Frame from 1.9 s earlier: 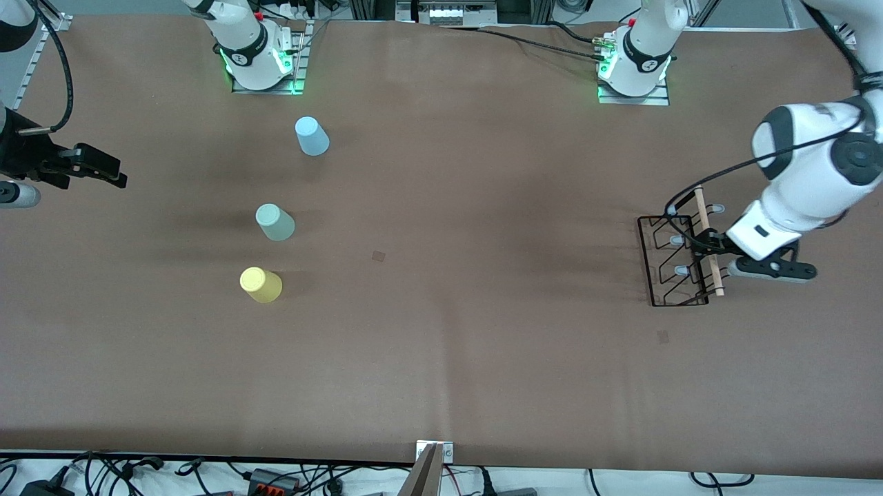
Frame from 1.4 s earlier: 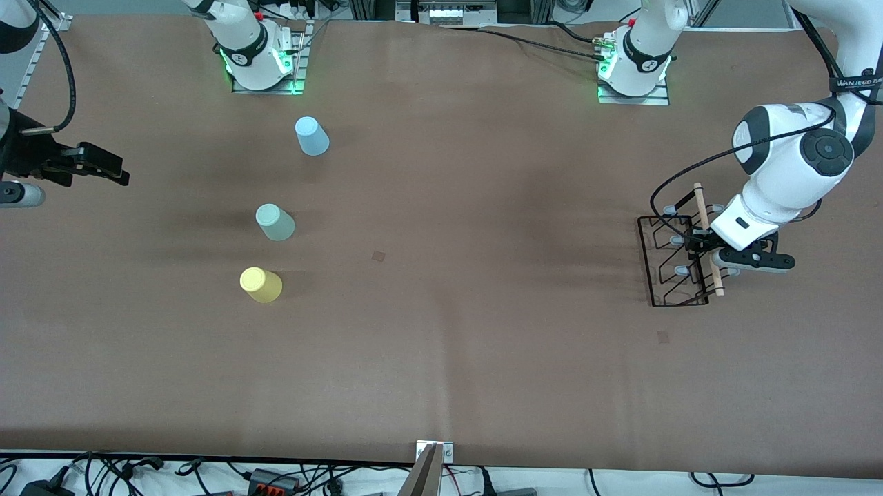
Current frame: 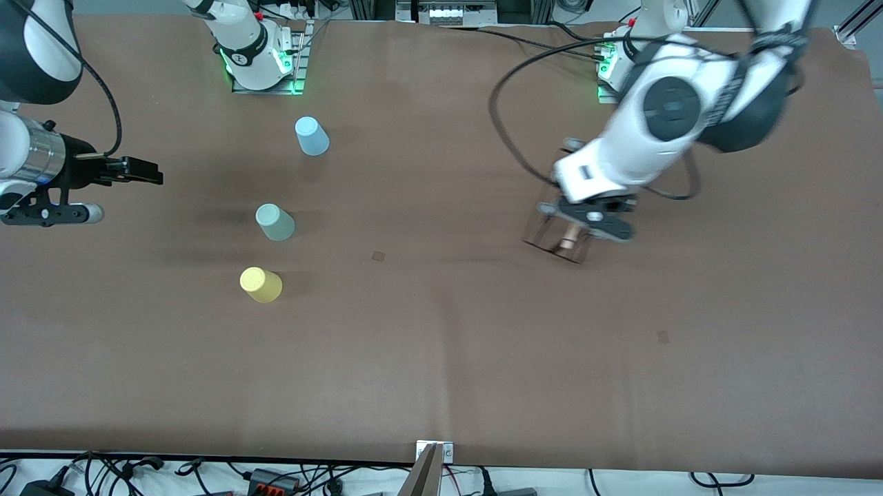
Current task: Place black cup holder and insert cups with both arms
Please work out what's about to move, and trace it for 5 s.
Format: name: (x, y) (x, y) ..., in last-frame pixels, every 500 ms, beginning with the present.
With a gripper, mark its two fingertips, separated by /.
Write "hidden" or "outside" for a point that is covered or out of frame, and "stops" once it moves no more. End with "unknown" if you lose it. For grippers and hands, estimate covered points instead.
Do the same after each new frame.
black wire cup holder with wooden handle: (574, 205) (467, 200) (440, 212) stops
pale green cup: (275, 222) (275, 222) (275, 222) (275, 222) (275, 222) (275, 222) (275, 222) (274, 224) (273, 228) (305, 207) (391, 165)
robot's left gripper: (577, 204)/(585, 207) (457, 202)/(464, 204) (432, 214)/(439, 216) (431, 214)/(438, 215) (423, 219)/(452, 224) (522, 216)/(569, 226) (662, 201)/(711, 212) (702, 183)/(753, 193) (712, 173)/(760, 187) (744, 209)/(799, 222) (771, 190)/(828, 199)
robot's right gripper: (113, 181)/(159, 179) (135, 163)/(179, 162) (155, 182)/(197, 182) (210, 204)/(249, 206) (238, 215)/(273, 216) (250, 216)/(285, 217) (252, 218)/(287, 219) (255, 220)/(284, 221) (255, 224)/(279, 224) (286, 199)/(312, 203) (384, 147)/(407, 157)

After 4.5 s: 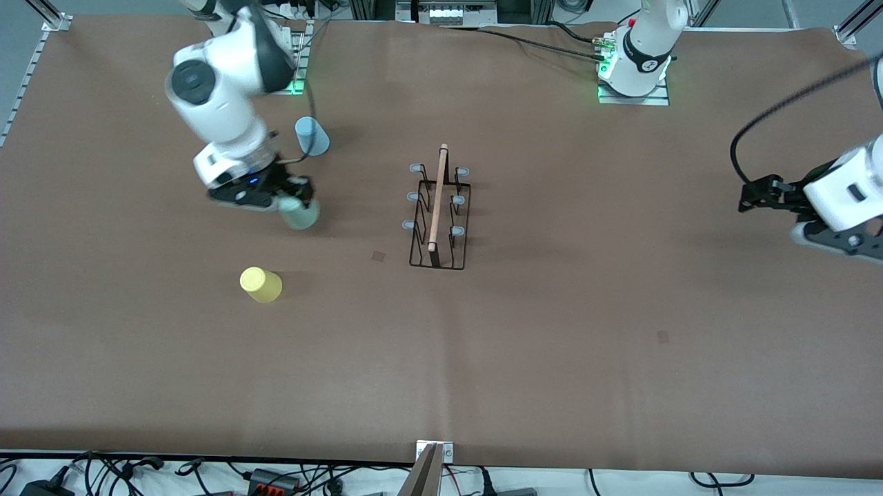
pale green cup: (297, 211) (389, 165) (404, 163) (415, 166) (419, 178) stops
yellow cup: (261, 284) (261, 284) (261, 284) (261, 284) (261, 284) (261, 284) (261, 284) (268, 281) (288, 267) (362, 241) (410, 227)
robot's left gripper: (741, 205)/(794, 219) (772, 192)/(830, 201) (764, 191)/(819, 199) (782, 196)/(834, 201) (791, 201)/(845, 205) (774, 200)/(827, 207) (764, 197)/(817, 205) stops
robot's right gripper: (278, 203)/(304, 207) (378, 151)/(402, 160) (394, 147)/(417, 157) (399, 152)/(424, 163) (344, 181)/(381, 192) (228, 252)/(269, 255) (230, 283)/(269, 280) (239, 286)/(270, 283) (244, 275)/(273, 274) (349, 227)/(376, 236) (396, 216)/(421, 225)

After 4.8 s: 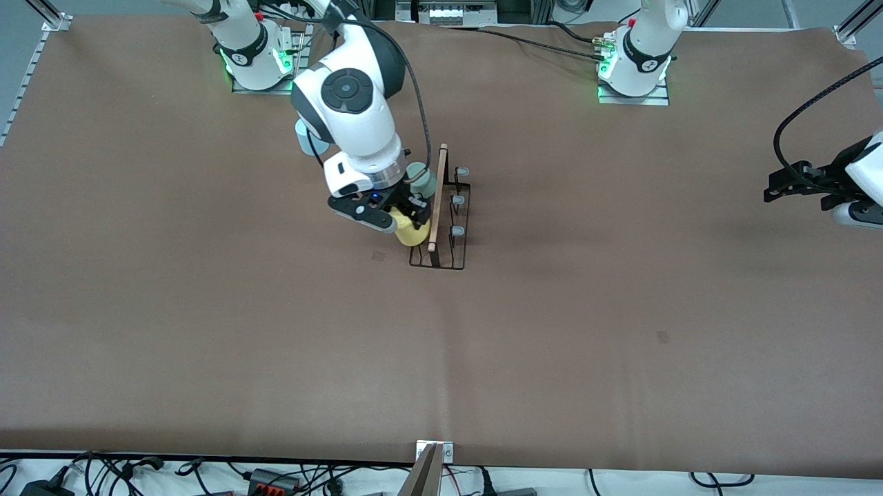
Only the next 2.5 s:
robot's right gripper: (391, 217)/(417, 226) (395, 218)/(421, 228) (349, 227)/(386, 244) (136, 215)/(185, 226) (28, 150)/(82, 167) (20, 150)/(78, 160)

